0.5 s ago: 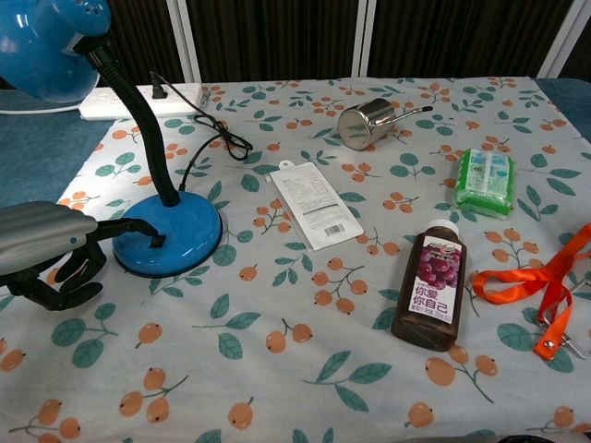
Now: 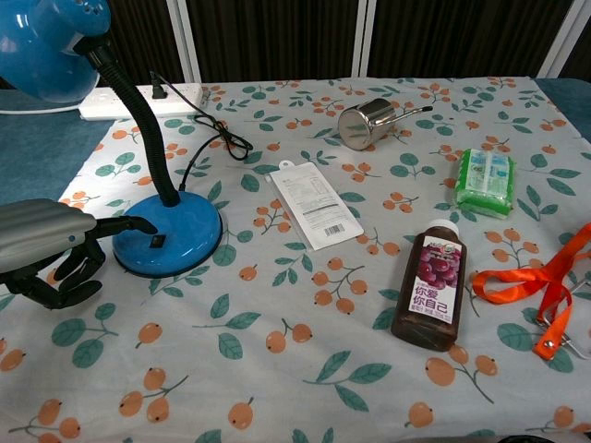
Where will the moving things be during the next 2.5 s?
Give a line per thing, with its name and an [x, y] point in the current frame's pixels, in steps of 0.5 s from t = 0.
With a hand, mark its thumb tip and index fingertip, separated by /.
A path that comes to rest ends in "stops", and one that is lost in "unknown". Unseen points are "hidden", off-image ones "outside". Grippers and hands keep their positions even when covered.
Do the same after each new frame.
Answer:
robot hand: [101, 284]/[156, 232] [100, 284]/[155, 232] [102, 287]/[159, 237] [102, 291]/[161, 241] [104, 290]/[162, 241] [91, 255]/[147, 200]

